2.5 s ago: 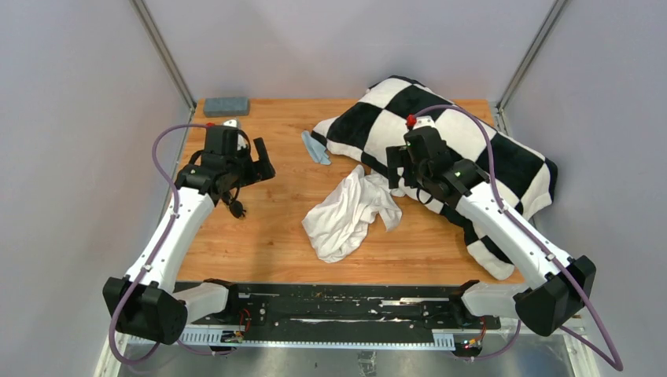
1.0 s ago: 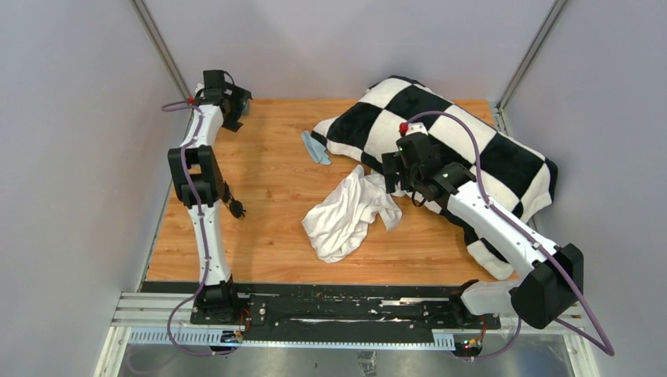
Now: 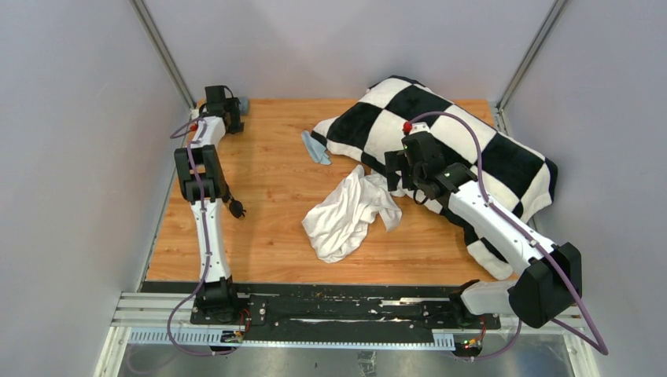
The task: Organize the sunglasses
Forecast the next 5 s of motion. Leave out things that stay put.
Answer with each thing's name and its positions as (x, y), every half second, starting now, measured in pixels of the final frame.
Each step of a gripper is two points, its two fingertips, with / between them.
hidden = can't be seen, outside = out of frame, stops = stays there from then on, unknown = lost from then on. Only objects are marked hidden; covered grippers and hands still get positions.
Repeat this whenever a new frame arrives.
grey glasses case with green lining: (226, 106) (227, 107) (227, 107) (232, 111) (245, 127) (257, 149) (261, 154) stops
white cloth: (349, 213) (349, 213) (349, 213) (349, 213) (349, 213) (349, 213) (349, 213) (351, 214) (370, 224) (379, 228) (379, 228)
robot's left gripper: (241, 124)/(238, 105) (245, 121)/(240, 102) (247, 117)/(242, 106) (249, 126)/(245, 115) (255, 150)/(254, 139) (256, 184)/(267, 168) (236, 180)/(255, 165) (231, 189)/(252, 174) (235, 190)/(256, 178) (244, 179)/(273, 169) (254, 161)/(281, 152)
robot's right gripper: (394, 179)/(425, 175) (394, 180)/(425, 175) (394, 181)/(425, 177) (393, 182)/(424, 178) (395, 178)/(426, 175) (380, 190)/(409, 184) (322, 204)/(346, 193) (290, 210)/(312, 200) (338, 252)/(360, 237) (333, 230)/(357, 215) (353, 199)/(381, 187)

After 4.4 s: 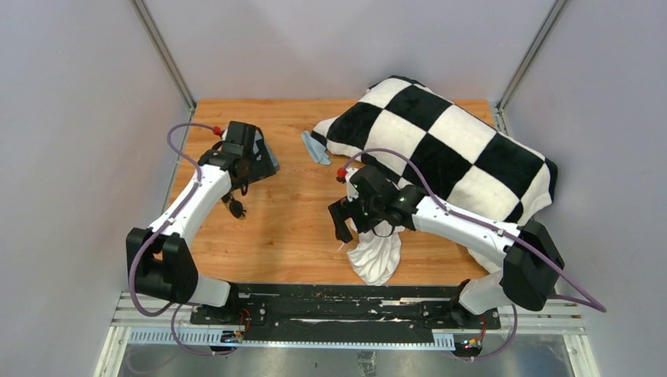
grey glasses case with green lining: (261, 154) (261, 154) (261, 154) (261, 154) (267, 155) (278, 156) (305, 154) (310, 154) (295, 187) (307, 204) (316, 208)
robot's left gripper: (240, 185)/(268, 173) (254, 159)/(282, 151) (248, 163)/(273, 154) (251, 165)/(274, 157) (254, 165)/(271, 159) (271, 167)/(289, 161) (305, 168)/(316, 165) (312, 170)/(324, 168) (283, 203)/(303, 198) (302, 216)/(322, 210) (304, 220)/(329, 210)
robot's right gripper: (337, 235)/(360, 220) (347, 200)/(375, 188) (361, 205)/(389, 194) (361, 207)/(389, 197) (362, 211)/(390, 201) (366, 200)/(391, 197) (352, 162)/(363, 165) (347, 147)/(350, 150) (373, 185)/(396, 189) (388, 200)/(416, 202) (388, 203)/(417, 204)

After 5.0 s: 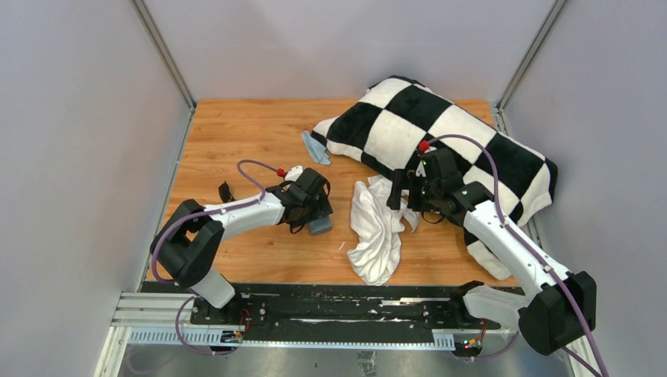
grey glasses case with green lining: (316, 208) (316, 208) (316, 208) (316, 208) (316, 208) (316, 208) (316, 210) (316, 208) (317, 200) (323, 188) (332, 172)
robot's left gripper: (304, 220)/(328, 211) (277, 196)/(303, 183) (250, 216)/(278, 201) (249, 219)/(276, 204) (246, 222)/(274, 208) (248, 220)/(276, 206) (248, 222)/(275, 208) (257, 214)/(284, 205) (272, 211)/(297, 205) (280, 198)/(300, 189) (298, 187)/(311, 176)
robot's right gripper: (388, 203)/(417, 204) (354, 208)/(383, 198) (315, 217)/(341, 204) (311, 225)/(336, 213) (308, 224)/(329, 214) (307, 226)/(330, 215) (308, 226)/(328, 216) (323, 218)/(341, 212) (315, 215)/(330, 217) (330, 186)/(340, 192) (341, 174)/(346, 182)

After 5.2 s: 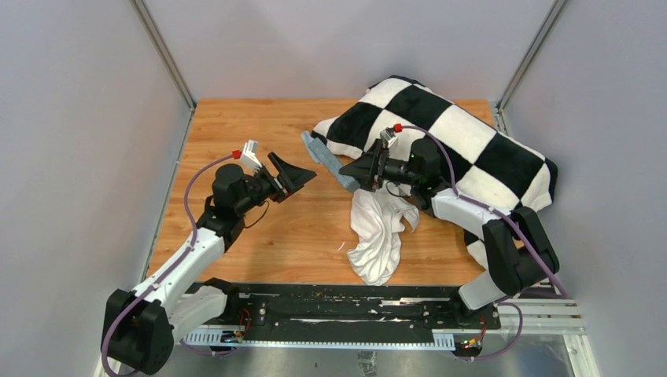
grey glasses case with green lining: (335, 167) (329, 162) (324, 159) (321, 159) (320, 156) (321, 155) (323, 157) (322, 159) (322, 159) (321, 160) (316, 164)
robot's left gripper: (303, 183)/(314, 173) (311, 172)/(317, 161) (314, 166)/(318, 155) (314, 162)/(316, 152) (314, 160)/(315, 151) (313, 157)/(312, 151) (313, 160)/(310, 158) (315, 173)/(315, 173) (312, 174)/(309, 172) (302, 177)/(306, 167) (302, 172)/(306, 157)
robot's right gripper: (340, 171)/(344, 180) (334, 169)/(336, 180) (333, 164)/(331, 175) (330, 165)/(328, 176) (330, 163)/(326, 175) (334, 156)/(326, 171) (336, 156)/(328, 172) (334, 156)/(326, 175) (333, 157)/(326, 175) (333, 158)/(326, 176) (329, 161)/(323, 180)

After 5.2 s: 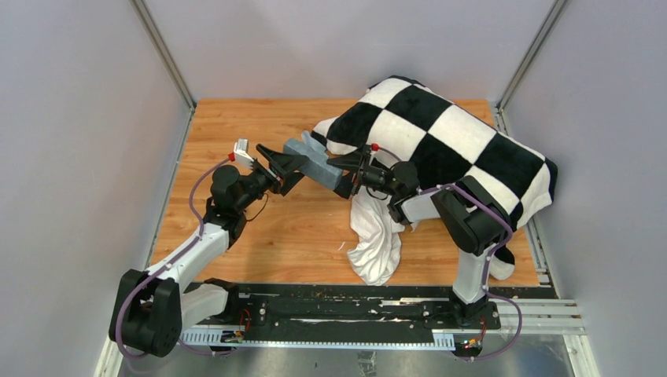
robot's left gripper: (303, 173)/(306, 156) (301, 172)/(304, 155) (301, 172)/(303, 158) (305, 166)/(308, 155) (304, 162)/(306, 157) (305, 160)/(304, 162) (301, 159)/(303, 168) (299, 162)/(301, 174) (298, 163)/(300, 176) (303, 173)/(302, 187) (305, 179)/(302, 194)
robot's right gripper: (326, 162)/(320, 180) (321, 166)/(316, 185) (321, 167)/(316, 185) (324, 164)/(318, 182) (327, 159)/(319, 176) (329, 153)/(320, 170) (328, 142)/(317, 160) (326, 143)/(316, 161) (325, 143)/(315, 161) (324, 139)/(313, 158) (321, 134)/(310, 155)

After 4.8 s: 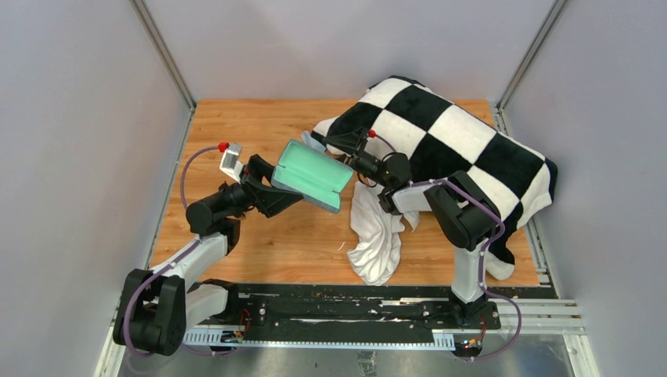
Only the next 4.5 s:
grey glasses case with green lining: (312, 176) (313, 183) (314, 190) (314, 192) (314, 194) (314, 193) (325, 187) (324, 180) (296, 177) (291, 175)
robot's left gripper: (304, 178)/(302, 193) (304, 186)/(301, 198) (305, 193)/(304, 203) (305, 194)/(304, 204) (304, 195)/(303, 207) (303, 193)/(302, 209) (285, 177)/(301, 183) (243, 174)/(272, 171) (229, 181)/(259, 174) (224, 183)/(255, 175)
robot's right gripper: (323, 138)/(312, 159) (321, 134)/(313, 155) (341, 158)/(347, 154) (333, 189)/(339, 179) (329, 191)/(329, 187) (328, 188)/(328, 186) (343, 178)/(346, 175) (344, 178)/(348, 176) (301, 174)/(302, 176) (300, 173)/(299, 176)

